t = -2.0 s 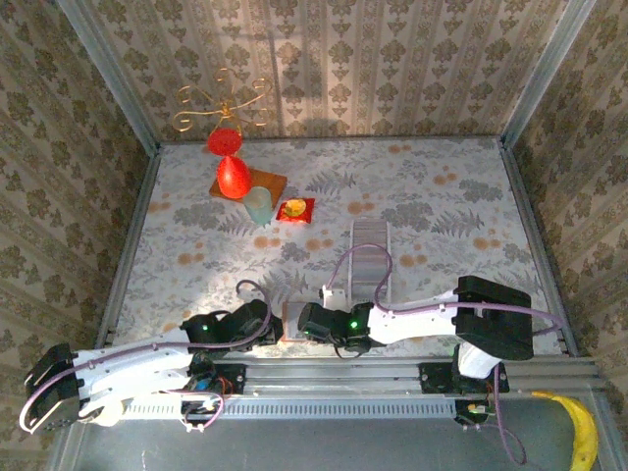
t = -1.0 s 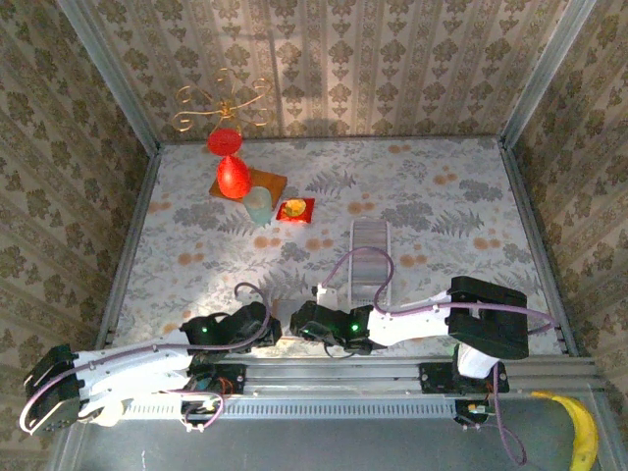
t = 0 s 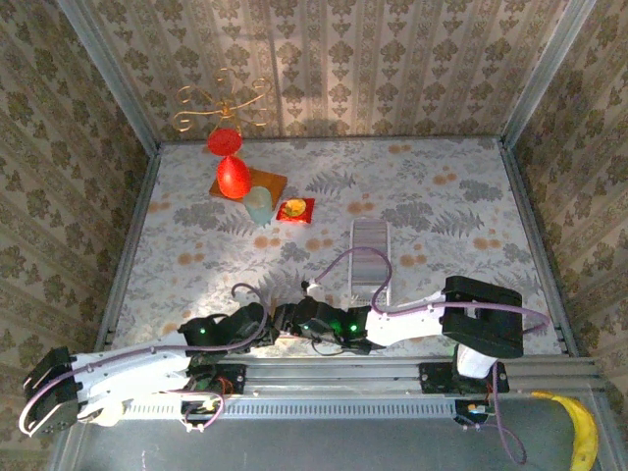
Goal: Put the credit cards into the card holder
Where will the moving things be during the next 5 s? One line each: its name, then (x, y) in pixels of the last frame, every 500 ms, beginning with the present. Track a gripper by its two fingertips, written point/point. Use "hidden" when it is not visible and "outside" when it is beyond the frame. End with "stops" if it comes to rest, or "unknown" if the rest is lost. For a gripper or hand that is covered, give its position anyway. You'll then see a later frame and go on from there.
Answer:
robot's left gripper: (274, 326)/(277, 326) (268, 325)/(272, 325) (263, 322)/(266, 321) (258, 317)/(267, 315) (268, 317)/(282, 315) (272, 318)/(286, 316) (267, 320)/(283, 318) (272, 320)/(285, 318) stops
robot's right gripper: (277, 315)/(290, 318) (271, 313)/(284, 317) (264, 303)/(276, 306) (305, 268)/(321, 259) (367, 286)/(372, 262) (370, 291)/(369, 266) (367, 290)/(364, 269) (366, 288)/(364, 275) (367, 284)/(365, 274) (368, 282)/(368, 276) (369, 291)/(369, 291)

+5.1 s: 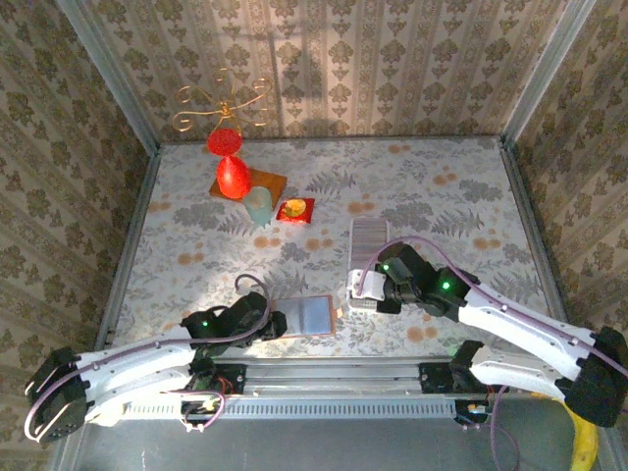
white credit card: hidden (341, 289) (319, 312) (315, 313) (311, 314) (308, 314) (305, 315) (303, 316) (302, 317) (298, 317) (297, 317)
robot's right gripper: (366, 290)/(366, 290) (344, 286)/(344, 286) (320, 305)/(320, 305) (309, 307)/(309, 307) (307, 309)/(307, 309) (310, 307)/(310, 307) (307, 310)/(307, 310) (303, 309)/(307, 311) (305, 313)/(315, 315) (298, 311)/(305, 312) (303, 314)/(310, 315)

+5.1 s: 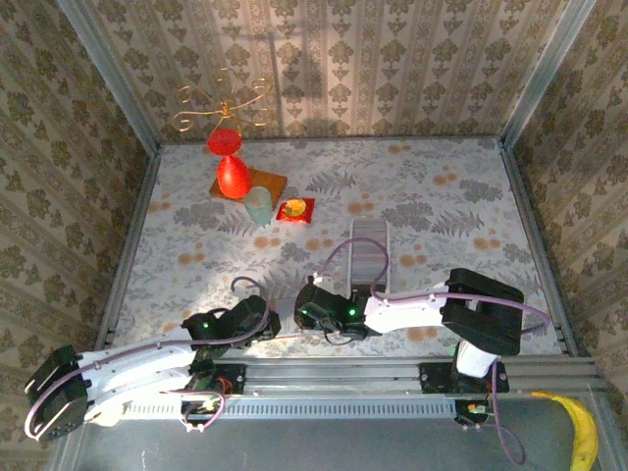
robot's right gripper: (300, 313)/(306, 314) (300, 312)/(307, 313) (303, 316)/(309, 317) (296, 316)/(302, 316) (300, 315)/(306, 316) (298, 317)/(302, 317) (298, 316)/(303, 316) (319, 319)/(329, 319) (313, 321)/(325, 321) (303, 320)/(317, 320) (296, 318)/(309, 319)

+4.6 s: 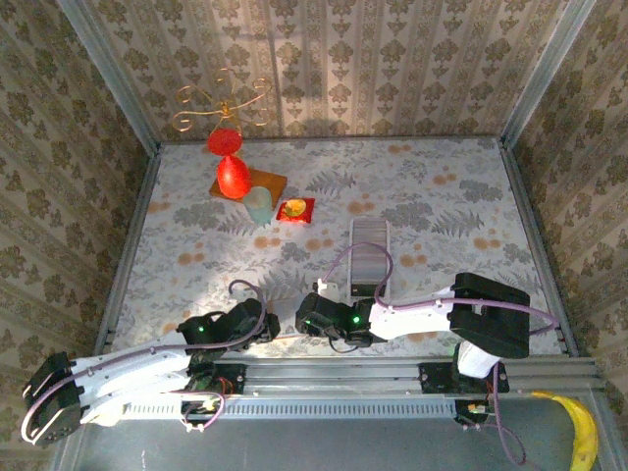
robot's left gripper: (268, 323)/(276, 322) (267, 323)/(276, 322) (263, 324)/(274, 323) (256, 323)/(270, 320) (253, 323)/(268, 319) (253, 322)/(267, 319) (255, 322)/(269, 319) stops
robot's right gripper: (302, 319)/(315, 320) (295, 317)/(308, 318) (288, 317)/(300, 319) (282, 319)/(294, 320) (274, 318)/(288, 320) (288, 286)/(302, 286) (348, 284)/(355, 262) (371, 293)/(367, 261) (367, 290)/(363, 267) (365, 285)/(363, 275) (366, 284)/(365, 275)

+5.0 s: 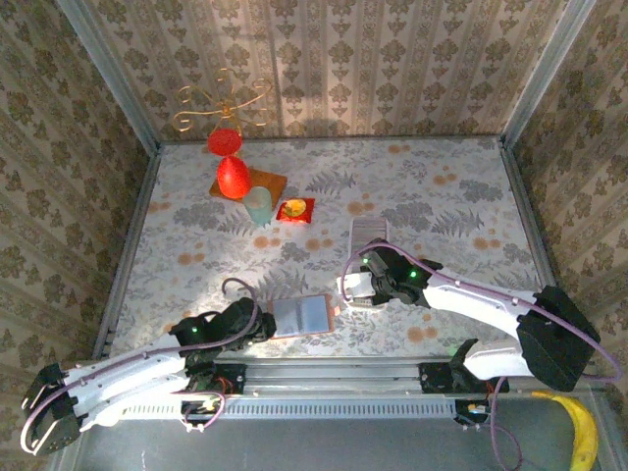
black credit card: hidden hidden hidden hidden (321, 306) (313, 309) (306, 310) (304, 310) (304, 312) stops
robot's right gripper: (366, 284)/(365, 274) (367, 282)/(366, 275) (368, 279)/(368, 278) (363, 292)/(363, 292) (341, 289)/(341, 289) (312, 309)/(312, 309) (310, 305)/(310, 305) (307, 306)/(307, 306) (306, 308)/(306, 308) (305, 313)/(305, 313) (304, 313)/(304, 313)

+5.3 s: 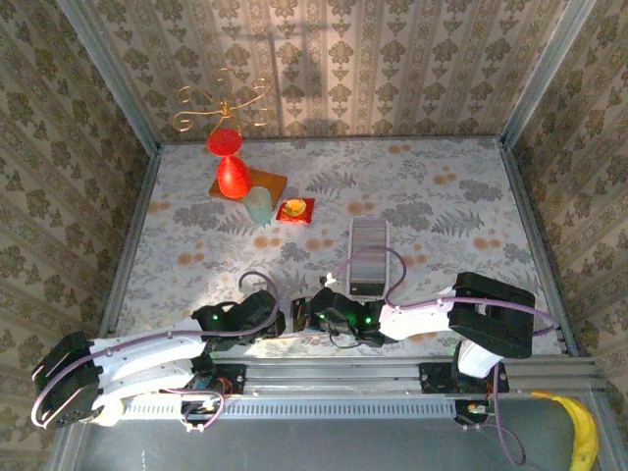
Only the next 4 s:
robot's right gripper: (303, 313)/(303, 313) (302, 314)/(312, 316) (300, 313)/(307, 314) (304, 315)/(314, 315) (297, 314)/(308, 314) (301, 315)/(308, 315) (299, 314)/(306, 314) (298, 317)/(304, 317) (304, 311)/(316, 311)

